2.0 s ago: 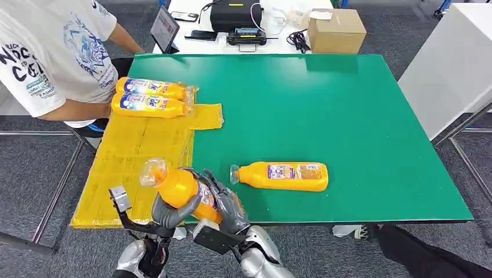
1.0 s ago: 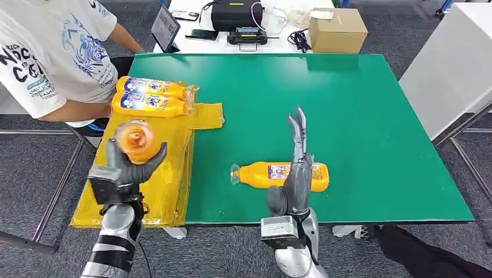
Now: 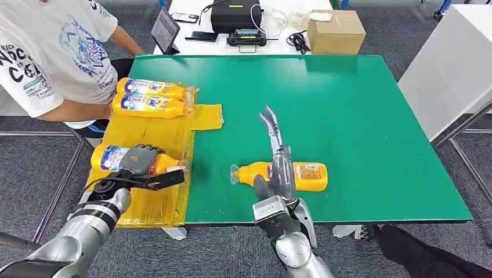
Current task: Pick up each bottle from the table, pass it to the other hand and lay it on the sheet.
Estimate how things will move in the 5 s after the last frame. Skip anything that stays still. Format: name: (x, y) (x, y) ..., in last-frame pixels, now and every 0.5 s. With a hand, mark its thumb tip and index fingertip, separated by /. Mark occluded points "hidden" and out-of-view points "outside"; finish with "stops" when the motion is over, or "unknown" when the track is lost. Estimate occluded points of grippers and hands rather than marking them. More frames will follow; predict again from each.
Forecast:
orange juice bottle: (138, 162) (140, 165) (144, 167) (140, 168) (141, 168) (141, 161) (143, 133) (144, 126) stops
orange juice bottle: (281, 176) (281, 176) (281, 176) (281, 176) (281, 176) (281, 176) (288, 176) (294, 177) (298, 176) (278, 141) (308, 138)
left robot hand: (159, 172)/(159, 150) (168, 181)/(167, 143) (168, 174)/(168, 144) (161, 154)/(141, 121) (150, 152)/(109, 117) (154, 154)/(111, 118) (163, 161)/(124, 123) (167, 162)/(129, 125) (168, 161)/(132, 125) (181, 165)/(147, 130) (189, 170)/(167, 129)
right robot hand: (258, 177)/(260, 114) (250, 174)/(250, 117) (244, 170)/(244, 118) (216, 177)/(234, 129) (247, 177)/(257, 143) (263, 181)/(269, 154) (277, 184)/(281, 157) (288, 187)/(288, 161) (294, 187)/(293, 164) (277, 164)/(294, 131) (298, 159)/(328, 129)
human hand on the left: (117, 104)/(121, 112) (118, 106)/(121, 114) (119, 107)/(123, 114) (118, 104)/(121, 112) (118, 90)/(121, 97) (109, 126)/(111, 137) (119, 116)/(118, 124) (110, 61)/(116, 68) (105, 48)/(113, 56) stops
human hand on the right: outside outside outside outside outside outside outside outside (151, 32)/(157, 39) (157, 17)/(159, 25) (155, 15)/(159, 21)

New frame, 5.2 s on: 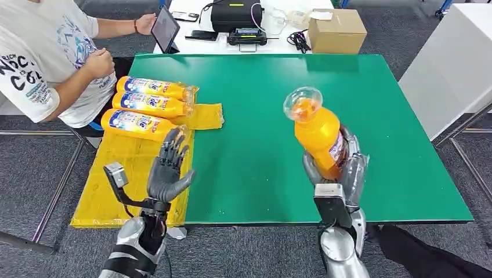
orange juice bottle: (320, 137) (237, 168) (205, 179) (193, 183) (180, 176) (164, 164) (148, 151) (132, 144) (132, 158) (134, 163) (140, 160)
left robot hand: (193, 172)/(175, 129) (217, 195)/(197, 154) (216, 192)/(197, 150) (209, 191)/(193, 157) (199, 182)/(175, 159) (187, 167)/(149, 152) (174, 152)/(124, 145) (157, 152)/(147, 131) (154, 166)/(155, 142) (156, 171)/(156, 148) (161, 173)/(162, 146)
right robot hand: (306, 157)/(341, 127) (235, 191)/(252, 157) (211, 205)/(219, 166) (202, 210)/(206, 169) (209, 207)/(215, 161) (225, 200)/(233, 147) (241, 193)/(252, 133) (251, 189)/(259, 125) (253, 186)/(258, 123) (252, 185)/(254, 123) (248, 185)/(250, 126)
human hand on the left: (105, 49)/(112, 57) (105, 51)/(112, 58) (84, 34)/(84, 36) (72, 12)/(66, 12) (71, 8)/(65, 7) (71, 9)/(65, 8) (71, 10)/(65, 8) (74, 11)/(67, 8) (76, 31)/(81, 32) (79, 37)/(88, 38) (82, 41)/(91, 42)
human hand on the right: (155, 14)/(158, 20) (156, 15)/(159, 21) (118, 17)/(115, 22) (72, 21)/(65, 32) (55, 24)/(48, 38) (53, 28)/(47, 40) (51, 31)/(45, 41) (65, 33)/(62, 43) (95, 35)/(93, 43) (99, 37)/(99, 46) (101, 39)/(101, 48)

